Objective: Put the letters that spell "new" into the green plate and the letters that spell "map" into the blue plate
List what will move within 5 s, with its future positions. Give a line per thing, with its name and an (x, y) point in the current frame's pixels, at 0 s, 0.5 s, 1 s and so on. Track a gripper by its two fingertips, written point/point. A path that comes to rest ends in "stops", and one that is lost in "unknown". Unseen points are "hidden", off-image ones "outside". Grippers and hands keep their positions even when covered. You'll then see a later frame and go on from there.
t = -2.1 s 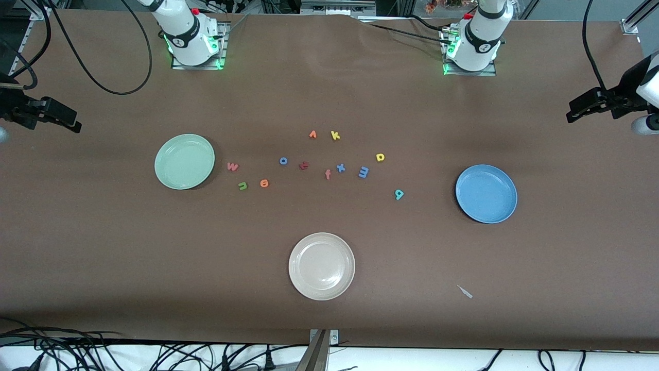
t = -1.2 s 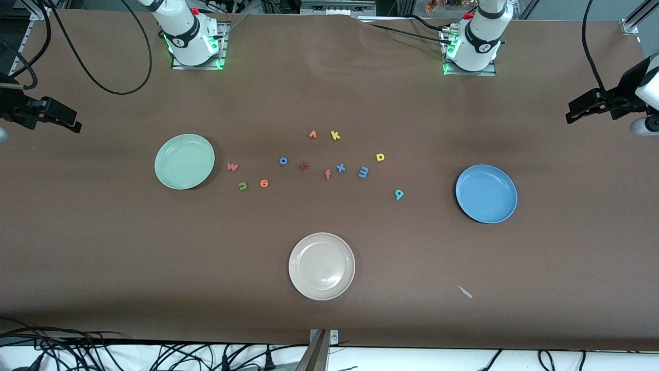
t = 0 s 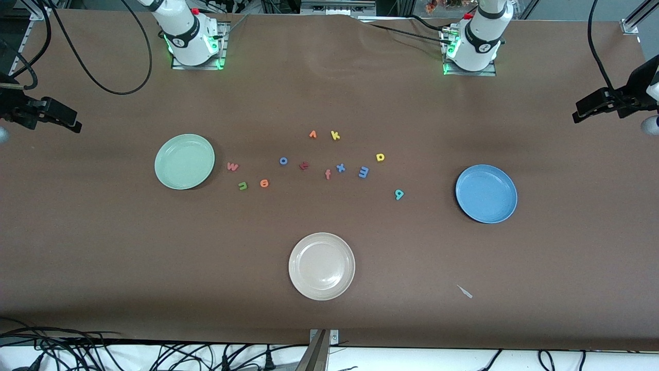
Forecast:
robot's left gripper: (575, 119)/(617, 114) (577, 118)/(620, 113) (578, 117)/(620, 113) (579, 119)/(621, 114) (580, 119)/(622, 115) (582, 120)/(624, 116) (545, 136)/(585, 135) (480, 148)/(515, 151) (411, 154)/(442, 157) (374, 146)/(402, 145) (369, 156)/(395, 151)
robot's right gripper: (37, 126)/(78, 129) (37, 126)/(78, 129) (37, 126)/(78, 129) (37, 126)/(78, 129) (37, 126)/(78, 129) (37, 126)/(78, 129) (39, 125)/(80, 128) (52, 127)/(93, 128) (138, 156)/(174, 150) (202, 196)/(232, 193) (223, 195)/(240, 193)

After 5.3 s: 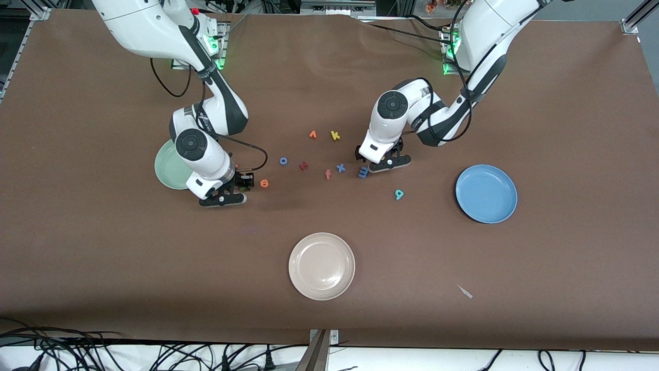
green letter n: (243, 185) (243, 185) hidden hidden hidden hidden hidden hidden hidden (196, 150) (196, 150)
robot's left gripper: (364, 159)/(388, 154) (369, 160)/(387, 156) (374, 158)/(387, 155) (376, 158)/(384, 157) (405, 167)/(413, 166) (465, 180)/(473, 183) (475, 183)/(489, 190) (442, 188)/(469, 199) (387, 193)/(415, 197) (384, 196)/(410, 198) (386, 193)/(409, 195)
robot's right gripper: (230, 190)/(247, 189) (232, 188)/(249, 186) (235, 187)/(248, 185) (238, 187)/(246, 186) (214, 183)/(222, 182) (188, 166)/(196, 164) (187, 150)/(199, 148) (199, 165)/(226, 161) (238, 182)/(263, 181) (255, 185)/(275, 184) (257, 183)/(273, 182)

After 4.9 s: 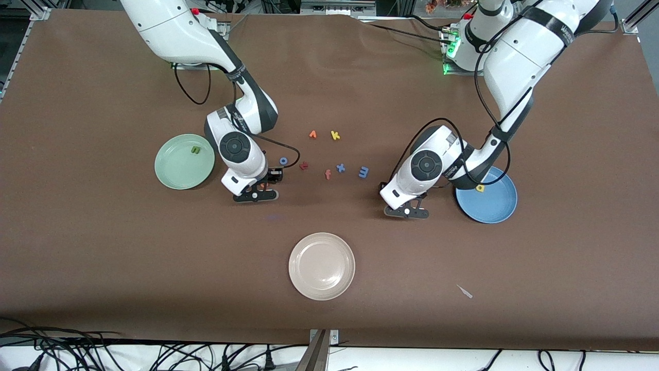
orange letter e: (265, 183) (265, 183) (231, 177) (197, 171) (176, 165) (174, 160) hidden (174, 159) stops
robot's left gripper: (386, 194)/(409, 196) (389, 193)/(407, 195) (393, 194)/(403, 195) (408, 194)/(417, 195) (464, 196)/(472, 199) (474, 192)/(488, 200) (423, 183)/(450, 191) (370, 171)/(396, 177) (357, 169)/(382, 174) (360, 172)/(378, 176) (364, 175)/(373, 177)
robot's right gripper: (257, 183)/(274, 182) (260, 183)/(270, 182) (257, 185)/(265, 185) (207, 177)/(215, 175) (166, 163)/(174, 160) (162, 161)/(180, 156) (183, 169)/(204, 160) (205, 171)/(218, 154) (215, 179)/(224, 160) (223, 177)/(231, 160) (227, 176)/(234, 161)

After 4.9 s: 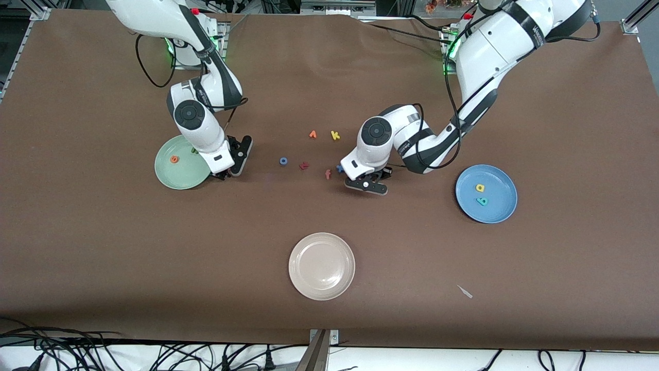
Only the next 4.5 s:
robot's left gripper: (363, 175)/(374, 177) (366, 176)/(373, 177) (383, 177)/(391, 178) (420, 181)/(429, 183) (475, 187)/(483, 192) (490, 183)/(515, 195) (524, 182)/(555, 192) (549, 179)/(582, 181) (578, 146)/(620, 149) (555, 140)/(596, 145)
robot's right gripper: (227, 177)/(234, 161) (228, 174)/(234, 162) (227, 173)/(230, 166) (187, 174)/(191, 168) (182, 182)/(195, 165) (167, 172)/(194, 157) (123, 153)/(159, 149) (36, 136)/(78, 138) (35, 119)/(75, 122) (38, 125)/(78, 128)

